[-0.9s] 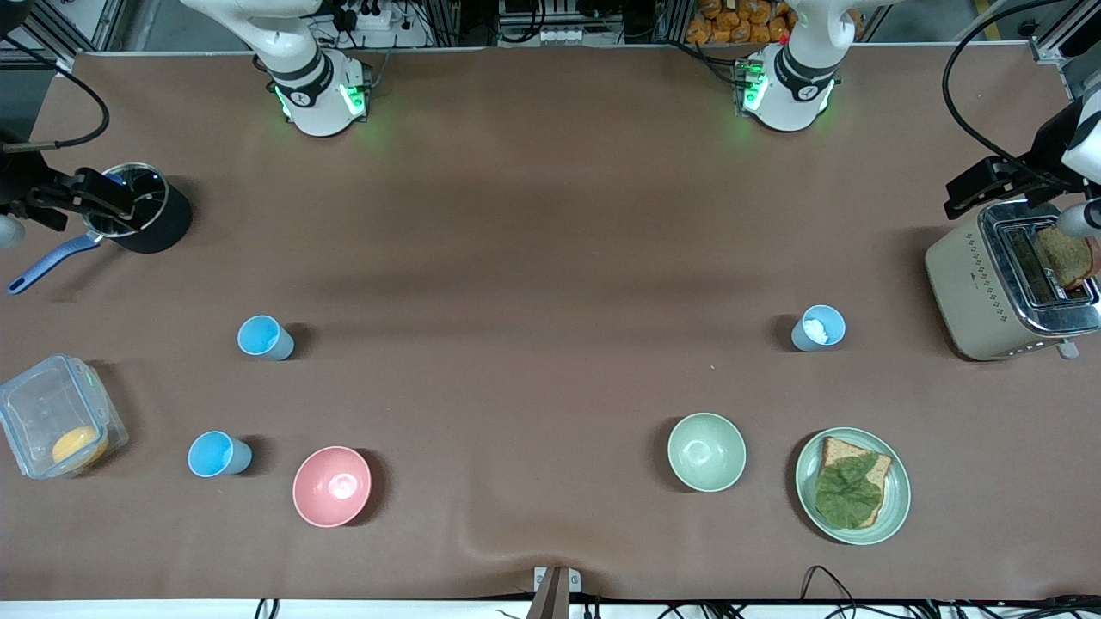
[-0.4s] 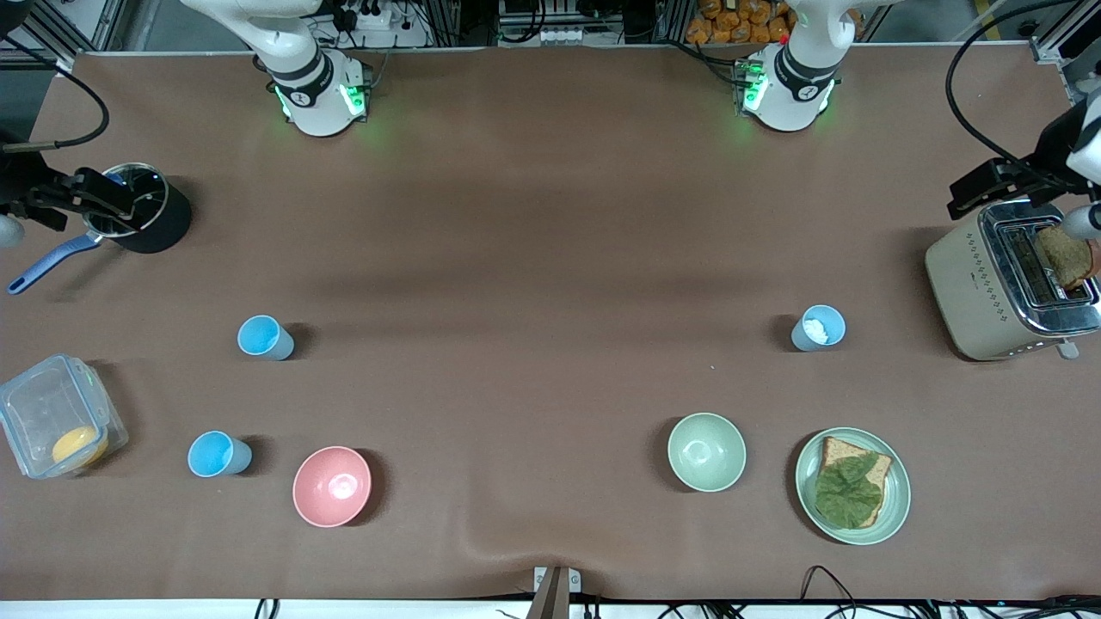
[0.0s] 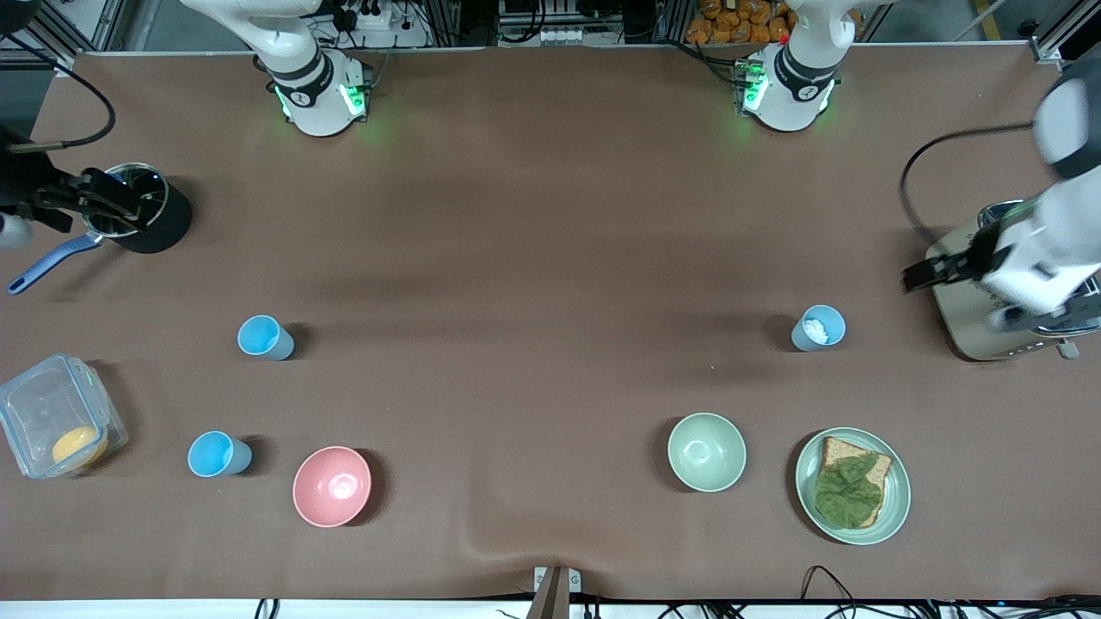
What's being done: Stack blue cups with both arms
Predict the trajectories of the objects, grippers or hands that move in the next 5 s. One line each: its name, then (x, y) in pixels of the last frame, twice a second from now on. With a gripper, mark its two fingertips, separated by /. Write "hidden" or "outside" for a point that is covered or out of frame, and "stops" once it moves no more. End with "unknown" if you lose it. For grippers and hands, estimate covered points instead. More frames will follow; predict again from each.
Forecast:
blue cup with white contents: (819, 328) (819, 328) (819, 328) (819, 328) (809, 331) (786, 326) (723, 308) (637, 283) (555, 259) (534, 256) (530, 254)
empty blue cup: (265, 337) (265, 337) (265, 337) (265, 337) (265, 337) (269, 335) (262, 321) (246, 301) (234, 282) (270, 274) (288, 267)
robot's left gripper: (912, 284)/(973, 273) (839, 318)/(889, 311) (824, 326)/(870, 319) (825, 330)/(859, 324) (828, 331)/(830, 331) (813, 327)/(815, 327) (734, 303)/(735, 303) (645, 266)/(646, 266) (573, 253)/(575, 253) (546, 249)/(547, 249) (539, 251)/(554, 248)
robot's right gripper: (73, 227)/(143, 226) (143, 278)/(205, 274) (171, 338)/(223, 338) (210, 349)/(255, 348) (229, 336)/(272, 334) (251, 335)/(266, 332) (254, 339)/(256, 338) (221, 315)/(223, 315) (215, 285)/(217, 285) (267, 270)/(270, 270) (273, 266)/(275, 266)

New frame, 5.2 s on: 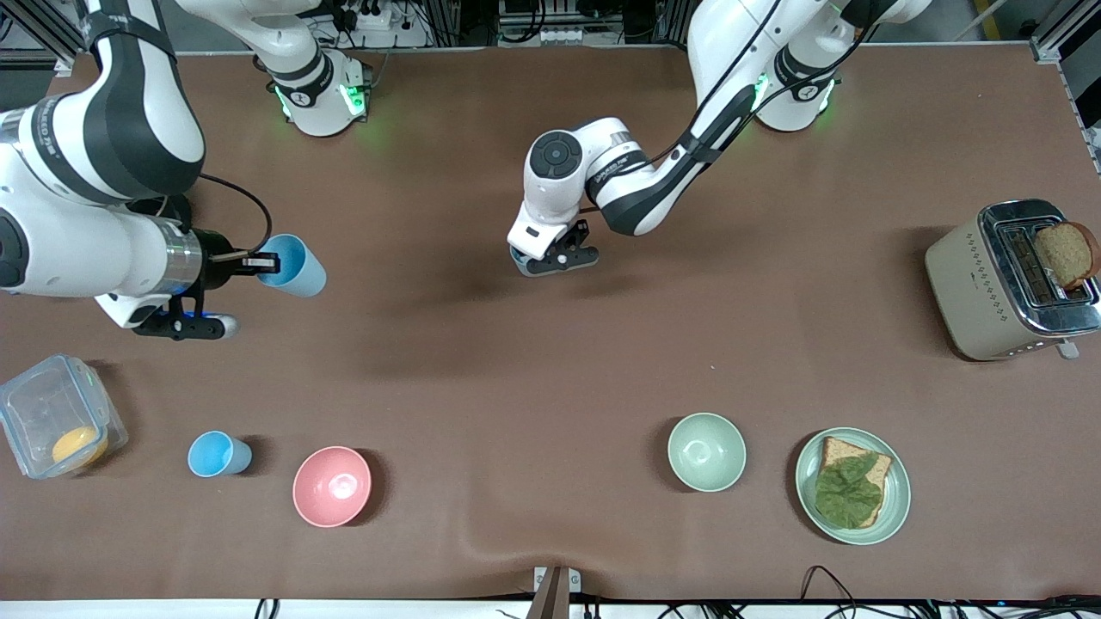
empty blue cup: (291, 265) (294, 265) (360, 252) (429, 239) (495, 226) (534, 222) (537, 227) (536, 235) stops
robot's left gripper: (534, 255)/(559, 249) (552, 241)/(601, 226) (680, 266)/(739, 248) (795, 262)/(862, 249) (857, 254)/(925, 246) (923, 233)/(995, 224) (933, 217)/(1006, 210) (940, 205)/(1014, 197) (934, 201)/(1008, 194) (937, 192)/(1013, 185) (930, 184)/(1003, 178)
robot's right gripper: (275, 264)/(277, 264) (278, 263)/(280, 263) (299, 257)/(302, 257) (398, 243)/(400, 243) (481, 228)/(483, 228) (514, 222)/(516, 222) (517, 225)/(519, 225) (517, 230)/(518, 230) (501, 240)/(521, 242) (379, 265)/(434, 262) (148, 251)/(213, 250)

